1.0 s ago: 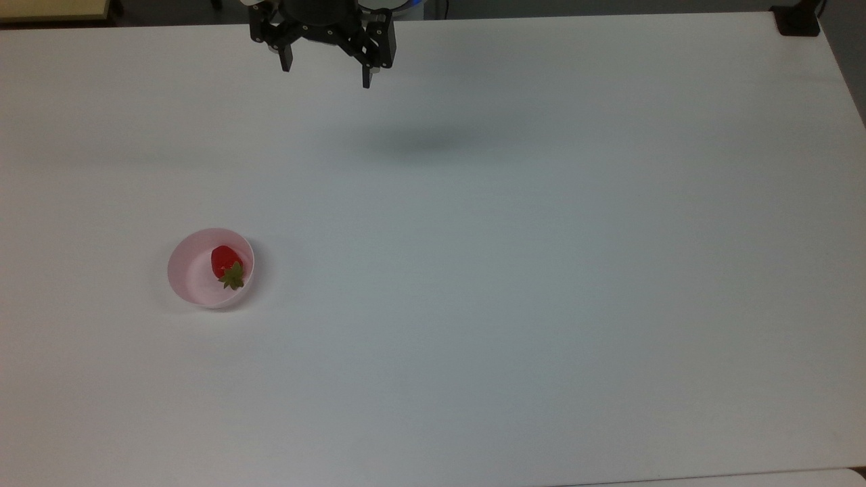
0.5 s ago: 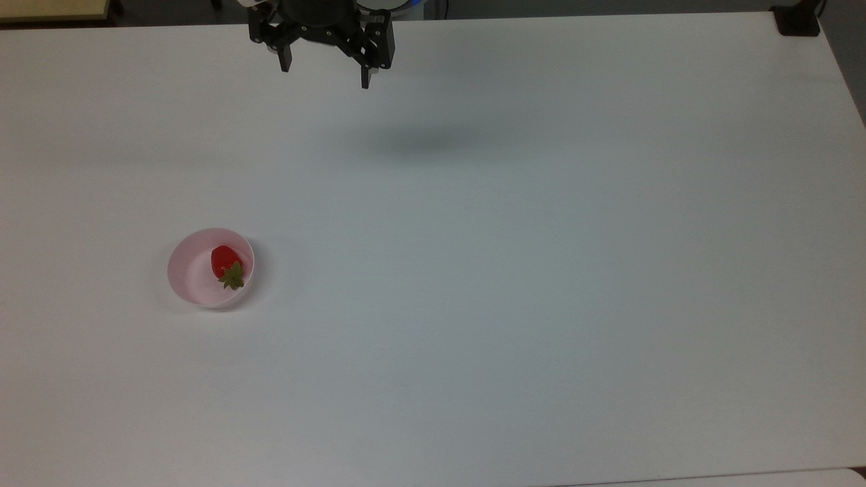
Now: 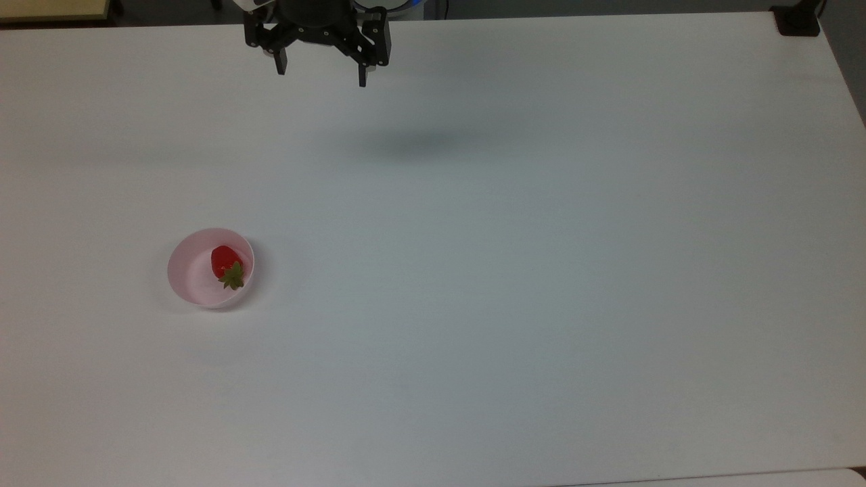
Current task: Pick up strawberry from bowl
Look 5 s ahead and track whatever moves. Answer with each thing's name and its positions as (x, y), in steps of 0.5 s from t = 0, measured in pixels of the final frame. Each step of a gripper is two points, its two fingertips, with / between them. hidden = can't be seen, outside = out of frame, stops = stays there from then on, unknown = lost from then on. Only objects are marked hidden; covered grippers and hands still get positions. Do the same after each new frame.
red strawberry: (227, 266) (227, 266) (227, 266) (227, 266) (227, 266) (227, 266) (227, 266) (220, 269) (209, 269) (156, 241) (83, 202)
gripper: (285, 69)/(359, 79) (246, 134)/(318, 144) (196, 209)/(262, 218) (181, 236)/(241, 238) (185, 256)/(239, 258) (191, 263)/(242, 265) (199, 268)/(245, 269) (209, 271)/(238, 271) (198, 272)/(228, 272) (160, 245)/(192, 246) (68, 202)/(100, 200)

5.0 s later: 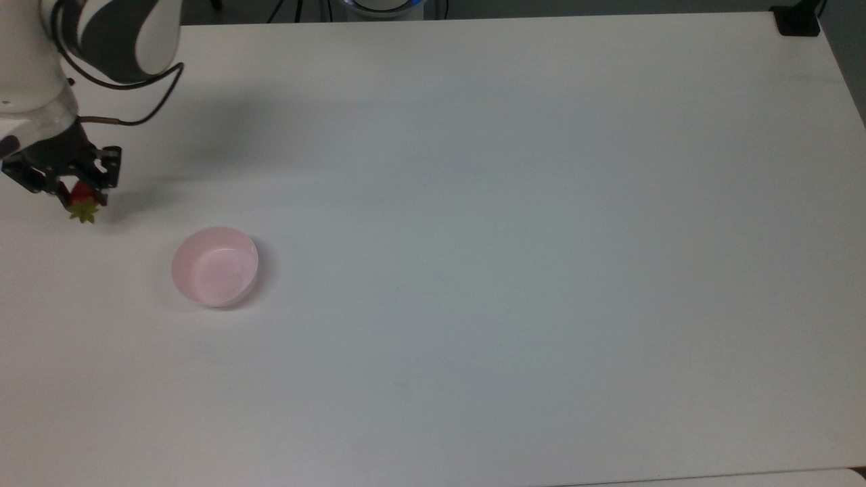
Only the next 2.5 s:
gripper: (74, 206)/(106, 204) (59, 210)/(90, 208) (44, 213)/(108, 209) (141, 196)/(213, 199) (275, 125)/(346, 141) (298, 75)/(370, 91)

